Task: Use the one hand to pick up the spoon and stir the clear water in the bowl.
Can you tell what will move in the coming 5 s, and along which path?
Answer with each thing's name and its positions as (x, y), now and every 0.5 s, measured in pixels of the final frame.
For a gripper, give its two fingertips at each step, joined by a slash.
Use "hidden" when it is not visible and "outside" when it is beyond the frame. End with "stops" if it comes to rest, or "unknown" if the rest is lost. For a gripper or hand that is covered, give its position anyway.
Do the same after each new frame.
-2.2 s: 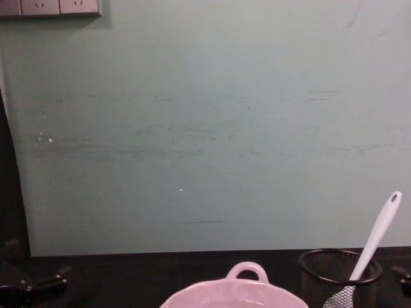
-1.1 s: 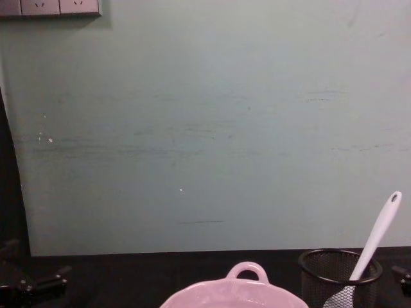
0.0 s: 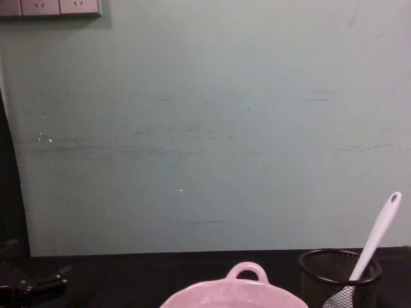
white spatula spoon: (363, 262) (363, 262) (363, 262) (363, 262) (363, 262) (363, 262) (360, 254) (351, 234) (346, 207) (341, 179) (338, 169)
robot's right gripper: (408, 255)/outside (381, 223)/outside (372, 205)/(405, 230) (371, 194)/(404, 221) (369, 195)/(397, 217) (378, 198)/(391, 207) (382, 188)/(387, 191) (346, 149)/(351, 150) (319, 107)/(324, 106) (316, 86)/(321, 86) (317, 87)/(322, 86)

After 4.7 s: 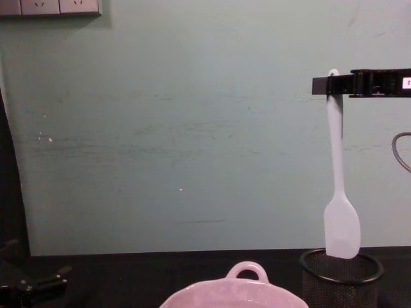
white spatula spoon: (338, 168) (336, 167) (310, 164) (231, 194) (225, 254) (237, 253) (249, 252) (259, 256) (228, 268) (207, 257) (244, 250)
robot's right gripper: (317, 86)/(322, 86) (317, 87)/(322, 87) (290, 73)/(295, 73) (203, 114)/(208, 113) (204, 168)/(208, 167) (184, 175)/(189, 174) (207, 164)/(212, 164) (242, 172)/(247, 172) (212, 179)/(217, 179) (193, 172)/(197, 172) (228, 162)/(232, 162)

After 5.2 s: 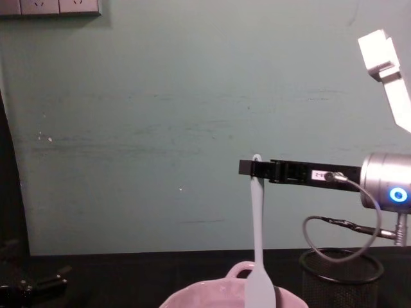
white spatula spoon: (259, 247) (239, 250) (219, 252) (212, 256) (213, 259) (215, 262) (203, 257) (236, 245) (253, 248) (246, 248) (238, 248)
robot's right gripper: (243, 166)/(247, 166) (217, 179)/(221, 179) (186, 173)/(191, 173) (209, 168)/(214, 167) (229, 171)/(233, 169) (191, 178)/(196, 176) (175, 175)/(180, 174) (219, 166)/(224, 165) (227, 170)/(232, 169) (182, 184)/(187, 183) (177, 174)/(182, 173)

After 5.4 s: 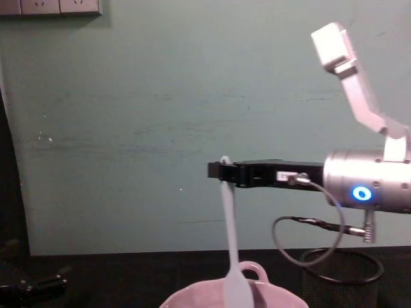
white spatula spoon: (232, 248) (215, 258) (206, 264) (229, 257) (252, 249) (223, 264) (183, 259) (214, 247) (221, 238) (222, 229) (223, 221)
robot's right gripper: (212, 169)/(217, 168) (224, 175)/(229, 174) (173, 178)/(178, 177) (188, 170)/(193, 169) (233, 168)/(238, 167) (205, 176)/(210, 175) (160, 173)/(166, 172) (186, 166)/(191, 166) (227, 171)/(232, 170) (190, 176)/(195, 175) (202, 139)/(207, 138)

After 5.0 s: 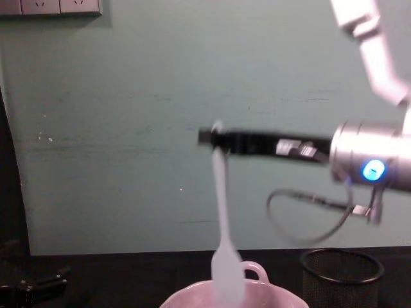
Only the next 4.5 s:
white spatula spoon: (223, 221) (276, 227) (329, 233) (339, 254) (347, 258) (350, 259) stops
robot's right gripper: (202, 139)/(207, 138) (307, 59)/(312, 58) (338, 137)/(343, 138) (343, 177)/(347, 179) (347, 182)/(352, 184) (355, 191)/(374, 199) (363, 212)/(401, 221) outside outside (406, 253)/outside

